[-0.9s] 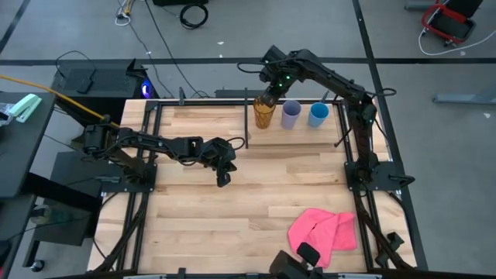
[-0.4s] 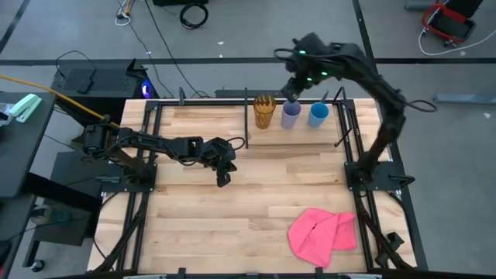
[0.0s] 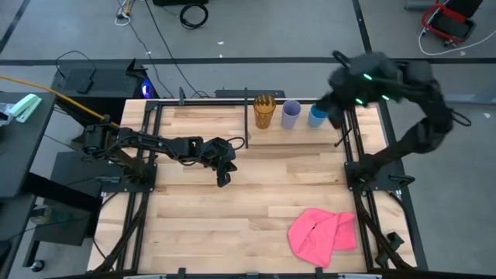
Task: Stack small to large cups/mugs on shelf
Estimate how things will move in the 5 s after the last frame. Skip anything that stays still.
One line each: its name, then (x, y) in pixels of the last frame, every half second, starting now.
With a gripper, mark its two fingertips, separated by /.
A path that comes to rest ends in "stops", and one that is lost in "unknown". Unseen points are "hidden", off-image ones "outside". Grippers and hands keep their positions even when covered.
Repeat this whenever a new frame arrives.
robot's left gripper: (236, 169)/(236, 169) (236, 169)/(236, 170) (243, 180)/(243, 181) (191, 145)/(191, 147) (171, 144)/(171, 145) (152, 142)/(152, 143) (140, 141)/(140, 143) (165, 147)/(165, 148) (189, 157)/(188, 159) (192, 161)/(192, 162) (193, 162)/(193, 163)
robot's right gripper: (312, 108)/(314, 104) (314, 149)/(313, 144) (318, 196)/(313, 191) (363, 180)/(356, 175) (386, 165)/(379, 160) (404, 153)/(397, 148) (414, 146)/(407, 141) (386, 163)/(380, 158) (347, 181)/(342, 177) (336, 183)/(332, 179) (323, 193)/(320, 189)

